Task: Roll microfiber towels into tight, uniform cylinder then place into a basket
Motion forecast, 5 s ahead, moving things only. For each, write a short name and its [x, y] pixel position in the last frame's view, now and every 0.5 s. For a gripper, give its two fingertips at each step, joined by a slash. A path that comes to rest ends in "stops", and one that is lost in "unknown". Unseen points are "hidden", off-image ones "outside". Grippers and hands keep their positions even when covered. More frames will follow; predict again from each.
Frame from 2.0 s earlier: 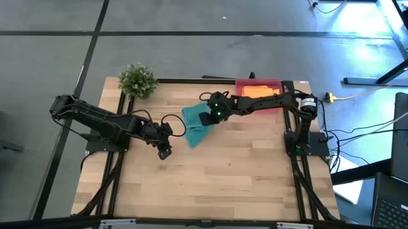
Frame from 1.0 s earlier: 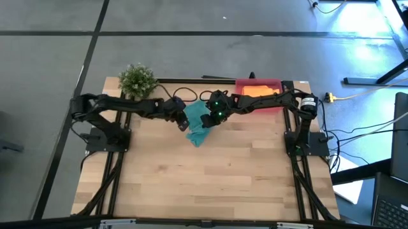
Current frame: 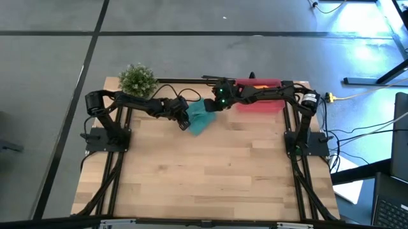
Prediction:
robot's left gripper: [183, 116]/[186, 120] [183, 117]/[186, 120] [184, 117]/[186, 121] [183, 117]/[186, 121] [183, 118]/[186, 121] [183, 113]/[185, 116] [187, 115]/[189, 119] [188, 120]/[190, 123] [187, 119]/[189, 123] [187, 121]/[190, 124] [185, 125]/[186, 129]
robot's right gripper: [206, 111]/[206, 111] [208, 108]/[208, 108] [205, 106]/[206, 106] [203, 105]/[205, 105] [200, 102]/[204, 102] [206, 112]/[210, 111] [209, 118]/[213, 116] [208, 135]/[211, 133] [209, 113]/[213, 109] [210, 113]/[214, 110] [209, 117]/[212, 113]

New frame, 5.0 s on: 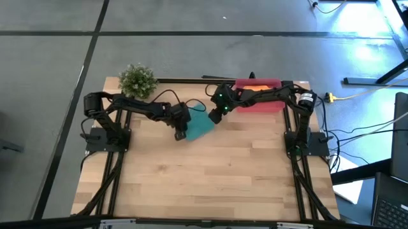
teal microfiber towel: [196, 122] [193, 134] stops
robot's left gripper: [185, 125]/[186, 129] [182, 135]/[182, 139] [184, 130]/[184, 135] [182, 144]/[182, 149] [181, 142]/[183, 146] [179, 153]/[178, 158] [179, 152]/[179, 157] [180, 150]/[180, 155] [180, 148]/[181, 153] [178, 145]/[179, 150] [179, 144]/[179, 149]
robot's right gripper: [209, 117]/[212, 113] [209, 126]/[211, 122] [215, 125]/[216, 119] [216, 132]/[215, 125] [216, 132]/[214, 125] [211, 148]/[208, 141] [206, 147]/[204, 140] [207, 146]/[205, 140] [206, 143]/[205, 142] stops

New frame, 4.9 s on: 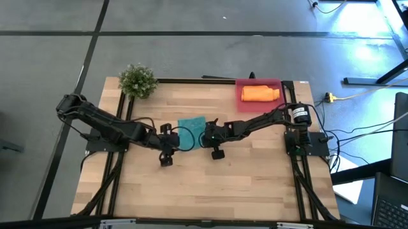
robot's left gripper: [179, 145]/[179, 149] [181, 144]/[181, 150] [183, 146]/[183, 152] [182, 149]/[182, 151] [181, 155]/[181, 155] [182, 155]/[182, 155] [183, 154]/[183, 154] [184, 154]/[184, 154] [185, 157]/[185, 157] [185, 156]/[185, 156] [186, 154]/[186, 154]
robot's right gripper: [206, 143]/[206, 143] [206, 143]/[206, 143] [206, 142]/[206, 142] [206, 143]/[206, 143] [207, 147]/[207, 147] [208, 148]/[208, 147] [203, 139]/[203, 139] stops

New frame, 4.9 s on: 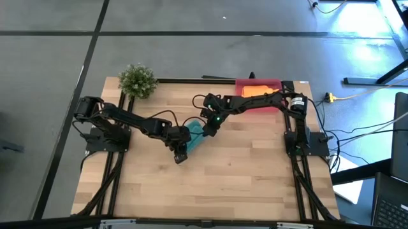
robot's left gripper: [186, 154]/[186, 154] [183, 150]/[183, 150] [184, 140]/[184, 140] [183, 138]/[183, 138] [183, 140]/[183, 140] stops
robot's right gripper: [203, 136]/[203, 135] [205, 136]/[205, 136] [206, 138]/[206, 138] [206, 138]/[206, 138] [207, 139]/[207, 138] [204, 134]/[204, 134] [205, 127]/[205, 127] [205, 128]/[206, 128] [203, 127]/[205, 125] [203, 118]/[206, 117] [209, 113]/[212, 110]

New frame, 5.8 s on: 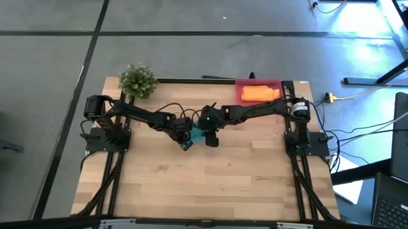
robot's left gripper: [184, 142]/[184, 142] [184, 142]/[184, 142] [185, 142]/[185, 142] [184, 141]/[185, 142] [184, 138]/[186, 140] [185, 130]/[187, 132] [182, 141]/[183, 144] [184, 141]/[184, 145] stops

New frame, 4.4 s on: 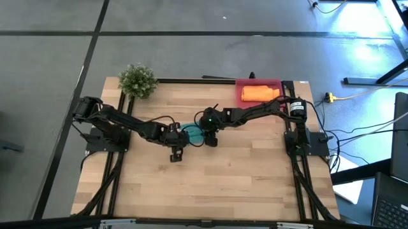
robot's right gripper: [201, 135]/[202, 130] [201, 135]/[202, 130] [201, 135]/[202, 130] [202, 135]/[202, 130] [199, 134]/[200, 127] [214, 137]/[213, 130] [214, 136]/[212, 129] [208, 145]/[205, 139] [210, 143]/[208, 136] stops

